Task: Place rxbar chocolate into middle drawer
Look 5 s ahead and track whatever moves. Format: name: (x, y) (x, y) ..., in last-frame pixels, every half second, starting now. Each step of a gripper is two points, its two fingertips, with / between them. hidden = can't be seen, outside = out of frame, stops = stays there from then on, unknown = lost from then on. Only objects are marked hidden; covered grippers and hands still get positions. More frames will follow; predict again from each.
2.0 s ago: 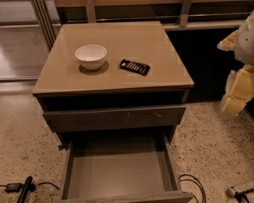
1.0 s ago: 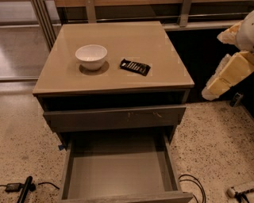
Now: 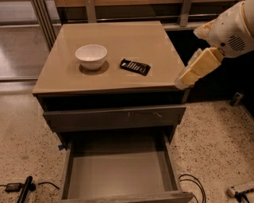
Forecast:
robot gripper with yellow fingers: (178, 86)/(194, 32) (164, 83)/(181, 31) (149, 80)/(168, 30) (146, 79)/(165, 29) (139, 75)/(158, 27) (137, 75)/(153, 30) (135, 76)/(147, 34) (133, 78)/(143, 37) (131, 80)/(142, 40) (130, 80)/(140, 42) (129, 78)/(139, 43)

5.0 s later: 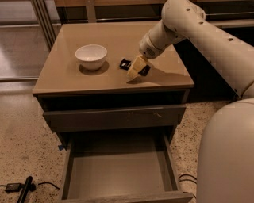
black rxbar chocolate bar: (135, 67) (135, 67) (135, 67) (135, 68) (135, 72) (136, 71) (139, 66) (137, 61) (135, 55) (145, 70) (155, 84)
robot gripper with yellow fingers: (129, 78)/(139, 43) (128, 78)/(137, 48) (126, 79)/(134, 52) (125, 78)/(132, 58) (125, 77)/(129, 65) (125, 75)/(128, 65) (129, 64)/(129, 59) (128, 58)/(127, 54) (125, 51)/(125, 47) (136, 65)/(136, 60) (147, 79)/(147, 73)

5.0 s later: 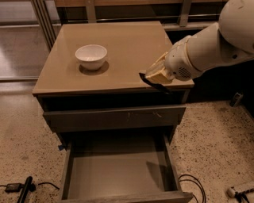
black rxbar chocolate bar: (155, 84) (154, 88) (146, 102) (133, 119) (129, 130) (131, 138) (132, 147) (128, 151) (124, 155) (122, 164) (123, 168)
robot gripper with yellow fingers: (147, 79)/(147, 73) (145, 82)/(145, 77) (135, 96)/(136, 90) (123, 114)/(124, 109) (120, 126)/(121, 121) (122, 135)/(122, 130) (123, 144)/(124, 139) (120, 148)/(121, 144) (117, 153)/(118, 148) (116, 162)/(116, 158) (116, 167)/(116, 162)

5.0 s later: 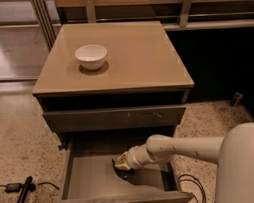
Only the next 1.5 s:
robot gripper with yellow fingers: (116, 167)/(116, 162) (116, 168)/(116, 161) (115, 168)/(117, 161) (117, 179)/(122, 150)

